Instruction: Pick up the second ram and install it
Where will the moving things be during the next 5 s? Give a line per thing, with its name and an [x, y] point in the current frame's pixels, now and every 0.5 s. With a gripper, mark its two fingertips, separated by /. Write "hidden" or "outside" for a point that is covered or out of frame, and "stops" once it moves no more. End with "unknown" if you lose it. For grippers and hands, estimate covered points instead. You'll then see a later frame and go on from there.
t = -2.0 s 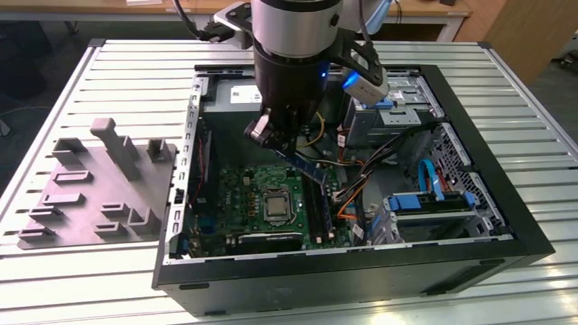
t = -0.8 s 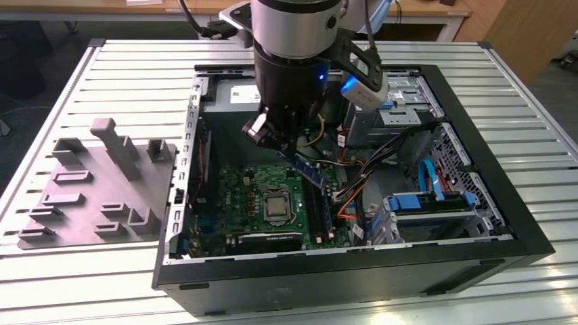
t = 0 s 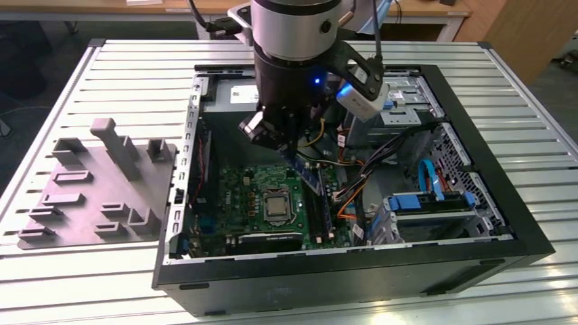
blue RAM stick: [290, 158] [290, 158] [291, 159] [291, 159] [292, 160] [292, 160] [293, 160] [293, 160] [295, 161] [299, 163] [304, 165]
gripper: [290, 159]/[290, 159] [291, 160]/[290, 160] [292, 160]/[291, 161] [292, 161]/[291, 161] [293, 162]/[292, 162] [293, 163]/[293, 163] [294, 163]/[293, 163] [294, 162]/[293, 162] [295, 161]/[294, 161] [299, 161]/[298, 161] [304, 162]/[303, 163]

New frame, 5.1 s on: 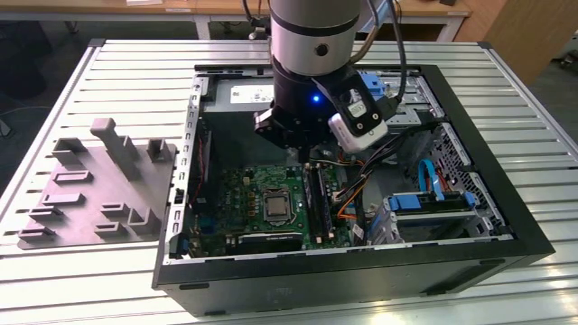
blue RAM stick: [305, 165] [306, 166] [307, 166] [308, 167] [309, 168] [310, 170] [311, 171] [311, 173] [312, 175] stops
gripper: [305, 163]/[304, 163] [308, 164]/[307, 165] [309, 165]/[307, 165] [309, 165]/[307, 166] [309, 166]/[308, 166] [310, 167]/[309, 167] [311, 169]/[310, 169] [313, 170]/[312, 170] [314, 172]/[313, 172] [315, 174]/[314, 174] [316, 176]/[315, 176]

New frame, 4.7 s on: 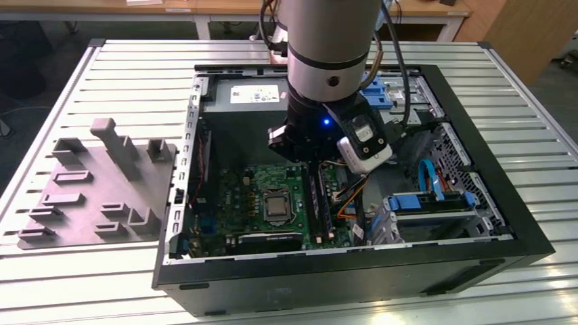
blue RAM stick: [313, 178] [314, 180] [314, 181] [314, 183] [314, 185] [314, 187] [315, 189] [315, 190] stops
gripper: [315, 175]/[314, 175] [316, 177]/[315, 177] [316, 179]/[315, 179] [316, 181]/[315, 181] [316, 182]/[315, 182] [316, 184]/[316, 184] [317, 186]/[316, 186] [317, 188]/[316, 188] stops

